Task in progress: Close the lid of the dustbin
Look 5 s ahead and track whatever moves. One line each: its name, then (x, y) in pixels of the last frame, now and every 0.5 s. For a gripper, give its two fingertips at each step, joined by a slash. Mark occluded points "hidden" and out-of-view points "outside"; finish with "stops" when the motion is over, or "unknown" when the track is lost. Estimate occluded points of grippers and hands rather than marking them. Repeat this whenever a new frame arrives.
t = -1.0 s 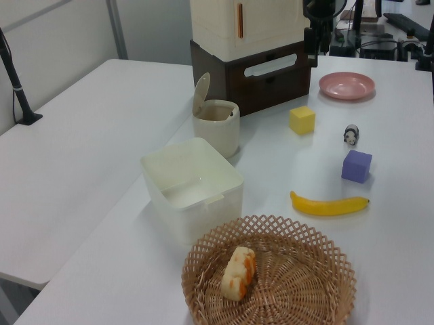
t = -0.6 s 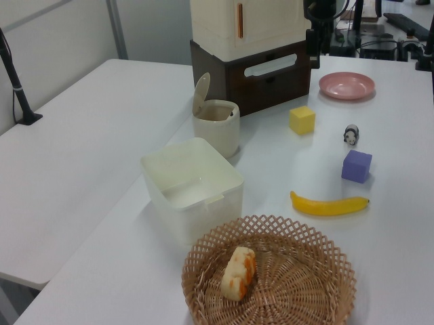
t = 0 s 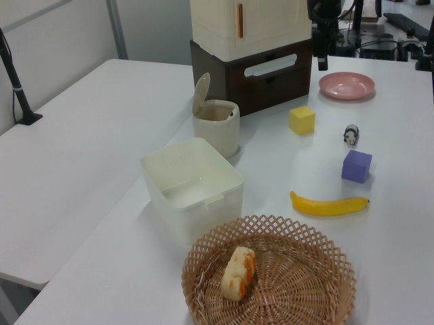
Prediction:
cream dustbin lid: (201, 93) (201, 93) (201, 93) (201, 93) (201, 93) (201, 93) (201, 93) (202, 94) (204, 95) (211, 105) (216, 111)
gripper: (332, 55)/(323, 70) (333, 54)/(324, 69) (333, 56)/(325, 71) (333, 61)/(325, 76) (321, 64)/(313, 78) (272, 55)/(264, 61) (227, 55)/(223, 56) (203, 57)/(200, 59) (202, 76)/(199, 78) (210, 90)/(208, 92) (220, 110)/(218, 112)

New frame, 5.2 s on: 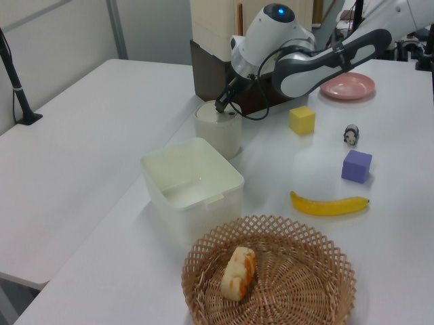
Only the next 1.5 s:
gripper: (220, 110)/(219, 112) (241, 105)/(238, 107) (306, 80)/(300, 91) (337, 51)/(329, 65)

